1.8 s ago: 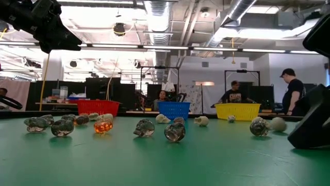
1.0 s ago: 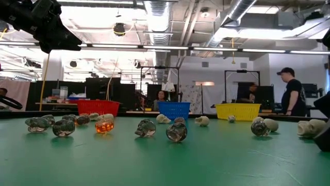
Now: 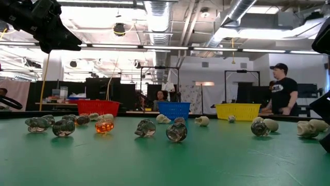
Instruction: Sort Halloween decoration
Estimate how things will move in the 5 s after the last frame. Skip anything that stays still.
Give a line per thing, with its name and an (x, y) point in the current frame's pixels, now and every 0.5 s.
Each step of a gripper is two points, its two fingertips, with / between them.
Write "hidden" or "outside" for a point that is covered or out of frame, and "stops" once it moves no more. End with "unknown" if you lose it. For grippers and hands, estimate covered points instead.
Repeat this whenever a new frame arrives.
robot's right gripper: outside (305, 142)/(292, 142) (210, 81)/(209, 83) (170, 79)/(173, 80) (119, 66)/(122, 66) (95, 80)/(99, 81) (101, 90)/(105, 90) (99, 87)/(108, 89) (121, 54)/(126, 54) (207, 29)/(208, 30) (259, 25)/(260, 30)

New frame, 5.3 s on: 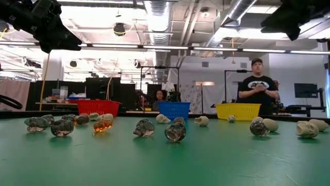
robot's right gripper: (257, 25)/(257, 32) (252, 27)/(249, 35) (211, 36)/(207, 45) (151, 72)/(154, 76) (98, 104)/(107, 103) (98, 116)/(106, 114) (94, 137)/(103, 134) (97, 135)/(102, 134) (95, 122)/(101, 122) (93, 107)/(98, 108) (99, 84)/(103, 85)

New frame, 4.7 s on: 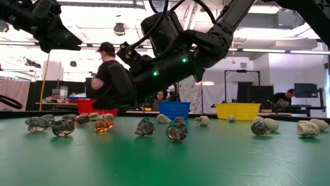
robot's right gripper: (94, 105)/(99, 106) (103, 75)/(108, 76) (115, 65)/(119, 66) (117, 54)/(121, 57) (99, 77)/(104, 79) (96, 89)/(102, 91) (97, 88)/(105, 92) (94, 71)/(102, 76) (121, 42)/(126, 46) (186, 1)/(189, 5) outside

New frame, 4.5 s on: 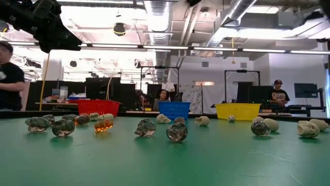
robot's right gripper: (186, 1)/(189, 5) outside (230, 25)/(231, 30) (208, 32)/(206, 37) (164, 70)/(166, 73) (117, 75)/(122, 78) (105, 74)/(110, 77) (84, 105)/(90, 104) (92, 121)/(97, 118) (95, 123)/(98, 121) (96, 125)/(100, 122)

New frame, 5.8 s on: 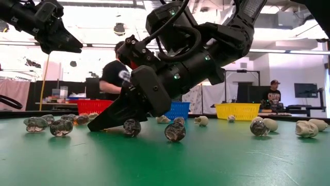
robot's right gripper: (94, 137)/(97, 135) (96, 114)/(99, 114) (94, 78)/(98, 79) (106, 62)/(109, 63) (116, 55)/(120, 57) (103, 72)/(108, 74) (96, 92)/(101, 93) (94, 94)/(105, 96) (115, 68)/(122, 68) (205, 28)/(206, 33) (247, 6)/(249, 17)

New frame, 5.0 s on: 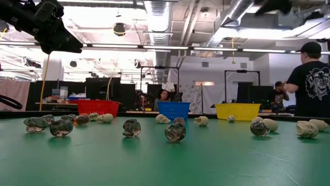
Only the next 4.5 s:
gray translucent skull: (82, 120) (82, 120) (82, 120) (81, 120) (77, 119) (75, 119) (77, 120) stops
white skull: (105, 118) (105, 118) (105, 118) (105, 118) (105, 118) (107, 118) (111, 118) (125, 117) stops
robot's right gripper: (247, 6)/(249, 17) (198, 43)/(199, 52) (110, 68)/(121, 73) (64, 94)/(80, 94) (77, 110)/(91, 108) (77, 115)/(91, 113) (69, 123)/(84, 121) (73, 124)/(86, 122) (78, 124)/(85, 124) (75, 117)/(82, 117)

